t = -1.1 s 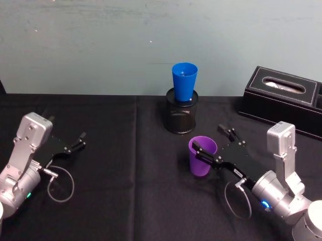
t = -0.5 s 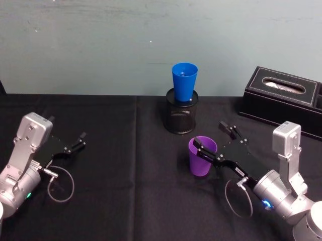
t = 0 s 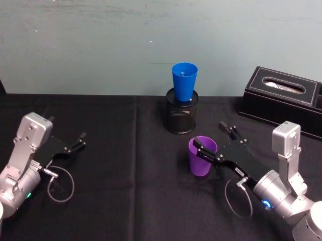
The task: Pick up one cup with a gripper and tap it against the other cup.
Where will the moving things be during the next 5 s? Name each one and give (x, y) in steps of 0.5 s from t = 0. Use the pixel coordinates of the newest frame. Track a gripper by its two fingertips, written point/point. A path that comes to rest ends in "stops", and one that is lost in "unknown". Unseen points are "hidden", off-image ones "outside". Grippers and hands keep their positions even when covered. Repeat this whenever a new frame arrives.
robot's right gripper: (194, 142)/(219, 126) (194, 142)/(219, 126) (194, 142)/(219, 126) (199, 139)/(224, 124) (207, 135)/(233, 122) (215, 133)/(242, 121) (225, 131)/(254, 122) (230, 135)/(259, 128) (232, 140)/(260, 134) stops

